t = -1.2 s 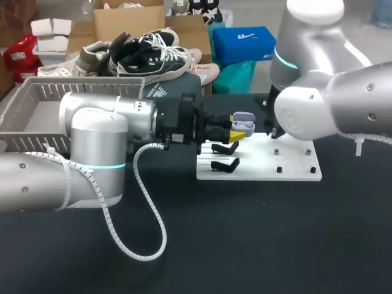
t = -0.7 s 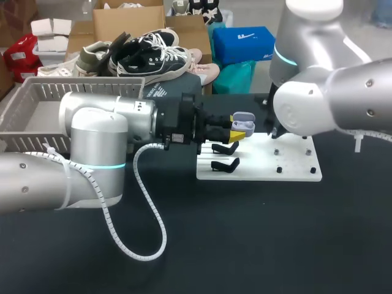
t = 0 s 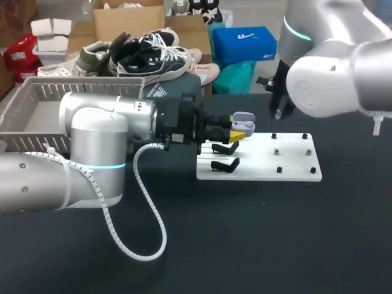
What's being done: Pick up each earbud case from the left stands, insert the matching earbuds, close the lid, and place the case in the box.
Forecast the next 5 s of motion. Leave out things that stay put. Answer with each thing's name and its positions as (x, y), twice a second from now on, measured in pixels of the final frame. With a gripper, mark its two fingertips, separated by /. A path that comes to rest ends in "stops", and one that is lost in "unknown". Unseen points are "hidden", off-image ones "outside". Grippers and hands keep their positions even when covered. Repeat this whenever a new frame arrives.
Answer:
lavender earbud: (278, 114) (272, 102) (255, 109) (246, 111) (242, 112) (242, 113) (242, 115) stops
robot's right gripper: (276, 115)/(282, 117) (271, 102)/(277, 102) (251, 111)/(257, 111) (238, 113)/(244, 112) (236, 112)/(242, 111) (238, 117)/(244, 116) (238, 115)/(243, 114) (238, 115)/(244, 114) (240, 119)/(246, 118) (238, 116)/(244, 115) (237, 117)/(243, 116)

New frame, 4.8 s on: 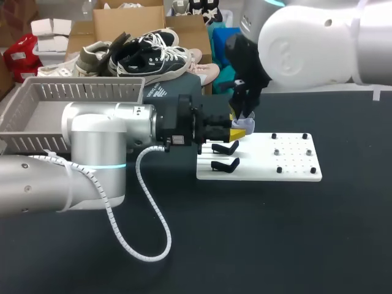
lavender earbud case: (243, 123) (243, 123) (243, 123) (243, 123) (243, 123) (243, 123) (243, 123) (242, 125) (231, 119) (193, 106) (148, 96)
robot's left gripper: (244, 123)/(244, 131) (244, 123)/(244, 131) (244, 123)/(244, 131) (244, 123)/(244, 131) (244, 123)/(244, 131) (244, 123)/(244, 131) (244, 123)/(244, 131) (244, 123)/(244, 131) (234, 115)/(235, 123) (189, 104)/(191, 111) (134, 91)/(139, 96)
robot's right gripper: (238, 117)/(243, 115) (237, 119)/(243, 117) (237, 119)/(243, 118) (233, 121)/(245, 118) (232, 107)/(262, 102) (246, 102)/(283, 100) (244, 110)/(280, 108) (244, 113)/(280, 110) (260, 109)/(297, 107) (262, 111)/(299, 110) (262, 111)/(299, 109)

